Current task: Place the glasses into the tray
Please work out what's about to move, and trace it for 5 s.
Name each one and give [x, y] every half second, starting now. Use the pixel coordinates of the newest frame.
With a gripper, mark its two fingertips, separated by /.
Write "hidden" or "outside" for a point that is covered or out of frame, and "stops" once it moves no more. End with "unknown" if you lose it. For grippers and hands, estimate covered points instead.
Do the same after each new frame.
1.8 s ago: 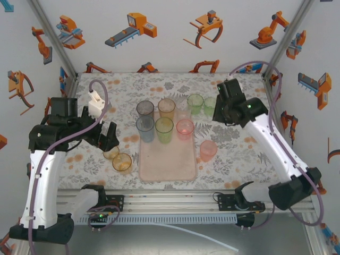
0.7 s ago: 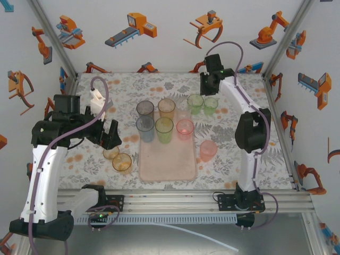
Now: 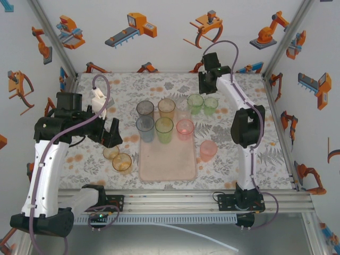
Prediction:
green glass: [195, 104] [195, 104] [195, 104] [195, 104] [195, 104] [193, 102] [193, 97] [200, 94] [209, 91] [209, 102] [203, 117]
robot's right gripper: [202, 86]/[208, 86] [201, 89]/[207, 89] [200, 92]/[205, 91] [201, 90]/[205, 90] [200, 91]/[204, 91] [202, 91]/[202, 91] [202, 88]/[202, 88] [209, 76]/[209, 76] [221, 76]/[221, 76] [230, 92]/[230, 92] [214, 104]/[214, 104]

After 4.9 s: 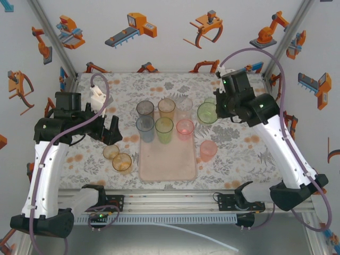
green glass: [207, 114] [186, 129] [167, 141] [152, 151] [148, 155] [144, 154] [144, 152] stops
robot's left gripper: [106, 119]/[122, 128] [105, 119]/[122, 127] [96, 119]/[115, 124] [95, 120]/[114, 125] stops
robot's right gripper: [219, 101]/[219, 101] [194, 114]/[194, 114] [174, 127]/[174, 127] [160, 136]/[160, 136] [154, 141]/[154, 141] [152, 140]/[152, 140] [152, 137]/[152, 137] stops

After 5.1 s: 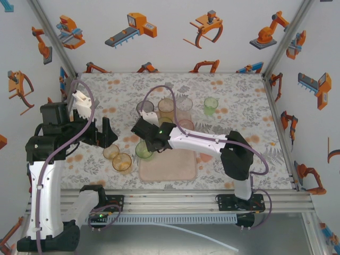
robot's left gripper: [96, 122]/[115, 127] [96, 122]/[115, 128] [96, 122]/[115, 127] [96, 121]/[115, 127] [99, 123]/[117, 131] [101, 124]/[118, 132] [102, 124]/[119, 132] [103, 125]/[119, 133] stops
robot's right gripper: [152, 138]/[154, 138] [151, 139]/[155, 138] [152, 139]/[157, 137] [155, 135]/[160, 134] [203, 131]/[210, 131] [220, 140]/[228, 141] [219, 141]/[227, 143] [218, 141]/[226, 143] [220, 141]/[227, 143] [219, 140]/[227, 142] [217, 141]/[224, 142]

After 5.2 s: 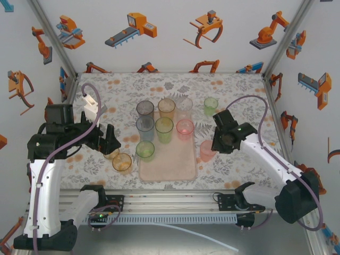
salmon pink glass: [208, 151] [208, 151] [208, 151] [207, 151] [208, 149] [207, 146] [196, 145] [180, 148] [170, 151] [168, 153] [166, 154]
robot's right gripper: [216, 142]/[223, 144] [216, 143]/[221, 144] [217, 143]/[219, 144] [219, 144]/[219, 144] [220, 141]/[220, 141] [219, 139]/[219, 139] [209, 135]/[209, 135] [188, 138]/[188, 138] [179, 140]/[179, 140] [176, 143]/[176, 143] [174, 142]/[174, 142]

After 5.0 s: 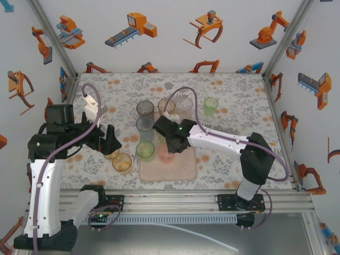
robot's left gripper: [105, 127]/[121, 136] [105, 127]/[121, 136] [105, 127]/[121, 136] [102, 126]/[119, 135] [86, 121]/[107, 125] [76, 126]/[98, 124] [70, 129]/[91, 124] [71, 127]/[91, 122] stops
robot's right gripper: [174, 142]/[174, 142] [173, 142]/[175, 141] [171, 141]/[176, 140] [172, 137]/[178, 136] [164, 136]/[169, 135] [129, 148]/[134, 145] [119, 150]/[124, 146] [122, 146]/[128, 143] [122, 149]/[128, 146] [124, 150]/[127, 148] [126, 149]/[127, 148]

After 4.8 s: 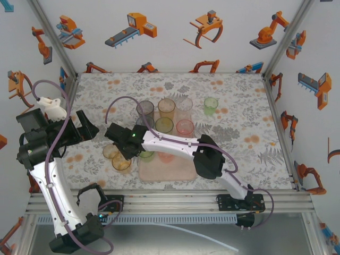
amber glass: [122, 163] [123, 163] [123, 163] [122, 160] [123, 156] [144, 146] [190, 143] [191, 147] [188, 148] [186, 150] [186, 151]
robot's left gripper: [72, 126]/[92, 121] [72, 126]/[92, 121] [71, 126]/[91, 120] [70, 126]/[90, 121] [69, 126]/[90, 121] [74, 124]/[94, 122] [85, 121]/[104, 122] [92, 123]/[109, 127] [93, 125]/[110, 129] stops
robot's right gripper: [125, 149]/[126, 148] [127, 149]/[127, 149] [127, 149]/[127, 149] [125, 145]/[125, 145] [127, 141]/[127, 141] [150, 129]/[150, 129] [200, 130]/[200, 130] [202, 136]/[202, 136] [197, 137]/[197, 137] [198, 140]/[198, 140] [197, 140]/[197, 140]

